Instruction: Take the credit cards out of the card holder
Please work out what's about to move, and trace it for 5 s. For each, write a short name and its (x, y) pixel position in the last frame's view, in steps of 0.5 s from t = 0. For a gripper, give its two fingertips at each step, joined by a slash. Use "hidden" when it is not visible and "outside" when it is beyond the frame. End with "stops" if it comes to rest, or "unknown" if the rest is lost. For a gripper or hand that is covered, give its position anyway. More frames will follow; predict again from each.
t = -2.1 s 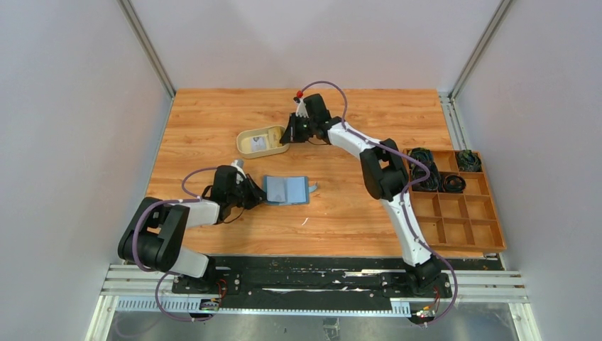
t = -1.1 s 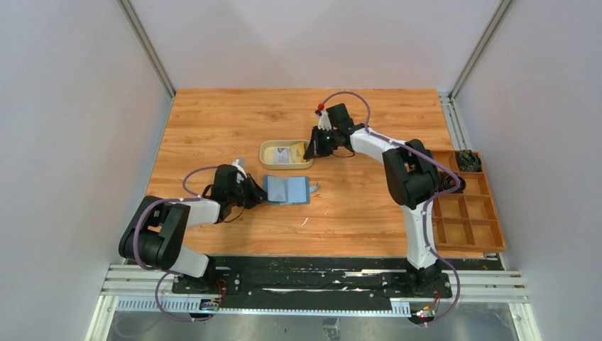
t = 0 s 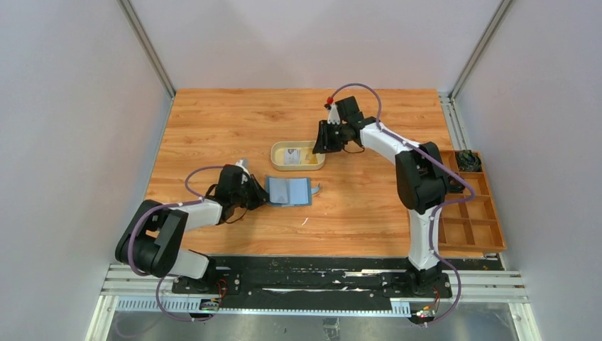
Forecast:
robot's right gripper: (314, 152)/(320, 152) (294, 152)/(307, 148) (279, 189)/(296, 182) (274, 192)/(293, 185) (276, 194)/(295, 186) (283, 194)/(302, 184) (283, 190)/(303, 178) (279, 186)/(298, 173) (290, 192)/(307, 187) (286, 193)/(296, 194) (286, 194)/(298, 197)

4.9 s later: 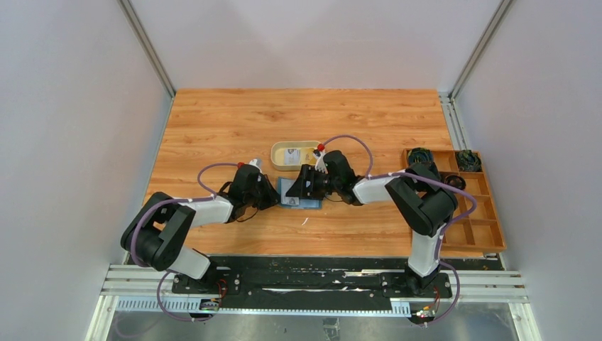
white credit card: (291, 192) (290, 191) (290, 191) (290, 191) (296, 192) (304, 173) (309, 149) (299, 149) (288, 151) (292, 157) (294, 160)
robot's right gripper: (287, 195)/(298, 197) (287, 191)/(295, 197) (292, 198)/(294, 200) (296, 197)/(296, 197) (303, 200)/(303, 200) (314, 202)/(314, 202) (316, 160)/(316, 160) (305, 157)/(305, 157) (295, 157)/(295, 157) (295, 166)/(295, 166) (292, 155)/(299, 156)

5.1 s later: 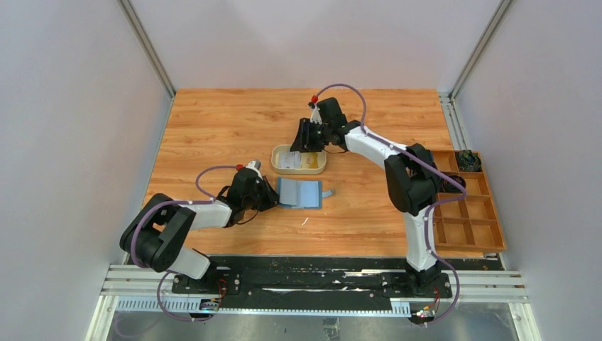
robot's right gripper: (291, 150)/(299, 151) (292, 157)/(302, 158) (290, 158)/(300, 159) (291, 159)/(301, 160) (285, 162)/(295, 162) (286, 147)/(303, 145) (280, 199)/(297, 192) (279, 197)/(296, 191) (286, 194)/(303, 186) (292, 192)/(312, 180) (303, 190)/(322, 176)

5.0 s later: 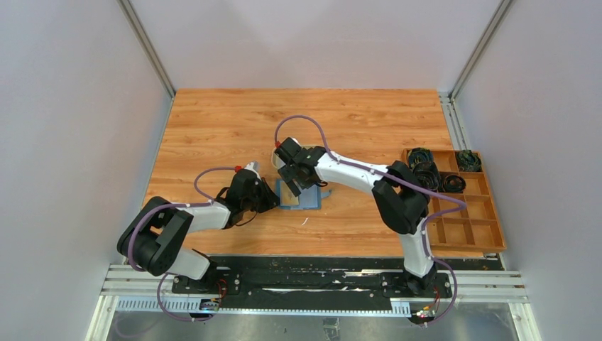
robot's right gripper: (301, 190)/(320, 176) (297, 185)/(318, 172) (282, 194)/(296, 194) (285, 193)/(297, 195) (289, 190)/(301, 192) (287, 188)/(300, 194) (287, 185)/(301, 195) (288, 184)/(297, 194) (288, 186)/(293, 195) (287, 188)/(291, 196) (292, 191)/(296, 198)

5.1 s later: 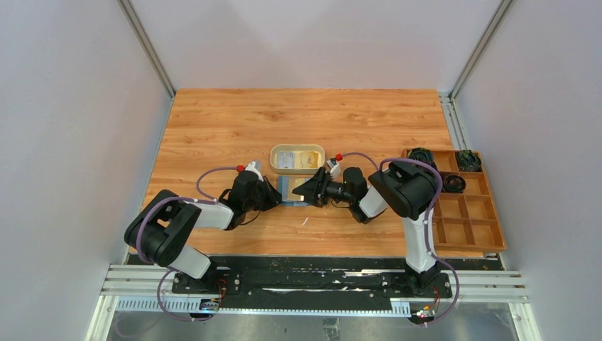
gold credit card: (296, 189) (300, 189) (309, 189) (312, 176) (311, 161) (310, 159) (309, 159) (307, 161) hidden hidden hidden
robot's right gripper: (293, 191)/(297, 197) (299, 193)/(301, 195) (310, 195)/(310, 195) (315, 161)/(315, 161) (313, 167)/(313, 167) (311, 164)/(311, 164) (310, 162)/(314, 164) (310, 148)/(323, 149) (279, 181)/(294, 176) (283, 188)/(298, 183) (289, 190)/(304, 184)

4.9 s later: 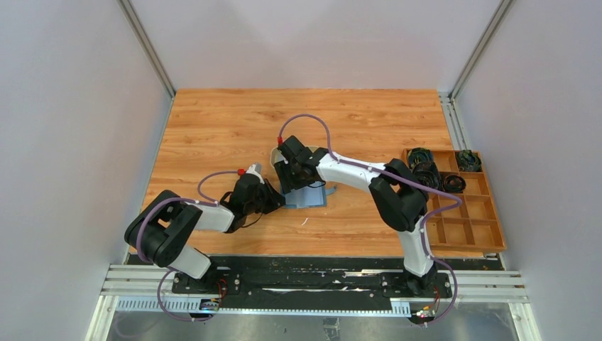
blue card holder: (304, 193) (304, 193) (303, 198) (298, 194) (296, 180) (296, 172) (296, 169) stops
robot's left gripper: (287, 202)/(287, 202) (287, 202)/(287, 202) (287, 202)/(287, 202) (285, 203)/(285, 203) (285, 186)/(285, 186) (285, 180)/(285, 180) stops
robot's right gripper: (285, 191)/(300, 185) (306, 186)/(321, 178) (315, 188)/(332, 179) (291, 177)/(300, 174) (293, 173)/(297, 173) (294, 168)/(295, 167) stops

